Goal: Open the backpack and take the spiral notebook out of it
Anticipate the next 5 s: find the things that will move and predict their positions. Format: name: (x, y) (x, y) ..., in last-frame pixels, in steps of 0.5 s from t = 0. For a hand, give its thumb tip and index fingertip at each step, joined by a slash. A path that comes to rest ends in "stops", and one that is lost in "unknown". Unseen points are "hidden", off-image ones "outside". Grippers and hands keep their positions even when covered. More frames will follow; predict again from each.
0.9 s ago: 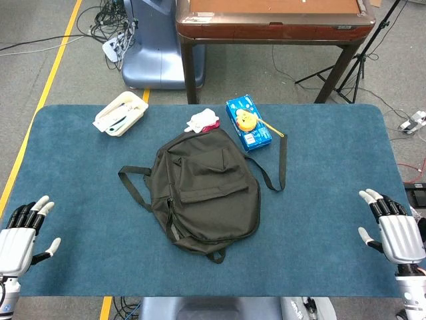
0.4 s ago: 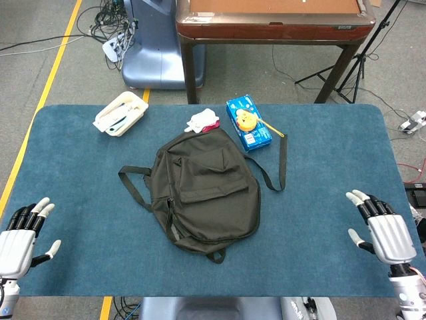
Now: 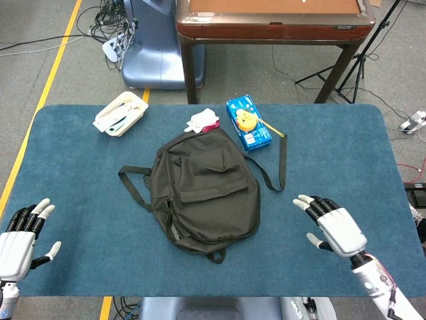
left robot hand: (59, 243)/(54, 207) (59, 245)/(54, 209) (58, 247)/(53, 210) (56, 247)/(50, 210) (59, 244)/(55, 207) (89, 236)/(90, 208) (138, 235)/(145, 219) (177, 239)/(189, 225) (187, 228)/(204, 211) (185, 221)/(208, 202) (187, 221)/(212, 200)
right robot hand: (308, 235)/(294, 201) (252, 247)/(226, 217) (228, 245)/(204, 216) (222, 238)/(202, 214) (218, 228)/(205, 212) (215, 205)/(207, 193) (212, 179)/(206, 169) (206, 167)/(202, 157) (202, 163)/(198, 153) (205, 163)/(201, 154) (208, 163)/(204, 155)

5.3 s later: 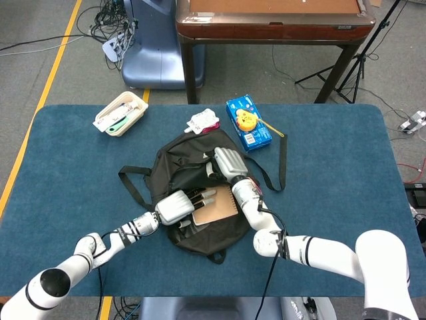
tan spiral notebook: (211, 199) (213, 199) (215, 198) (215, 198) (213, 203) (198, 211) (171, 206) (154, 183) (162, 168) (166, 175) (165, 179)
left robot hand: (190, 222)/(214, 200) (197, 219)/(218, 197) (200, 216)/(212, 198) (207, 216)/(214, 203) (211, 217)/(215, 205) (198, 213)/(200, 198) (168, 199)/(168, 183) (149, 178)/(147, 163) (160, 167)/(160, 152) (180, 195)/(187, 166) (135, 198)/(138, 163)
right robot hand: (208, 164)/(205, 155) (210, 163)/(207, 154) (212, 161)/(209, 153) (215, 157)/(212, 149) (219, 156)/(216, 147) (219, 167)/(214, 158) (217, 199)/(206, 177) (241, 221)/(226, 183) (270, 219)/(261, 178) (291, 212)/(287, 168) (320, 205)/(317, 166)

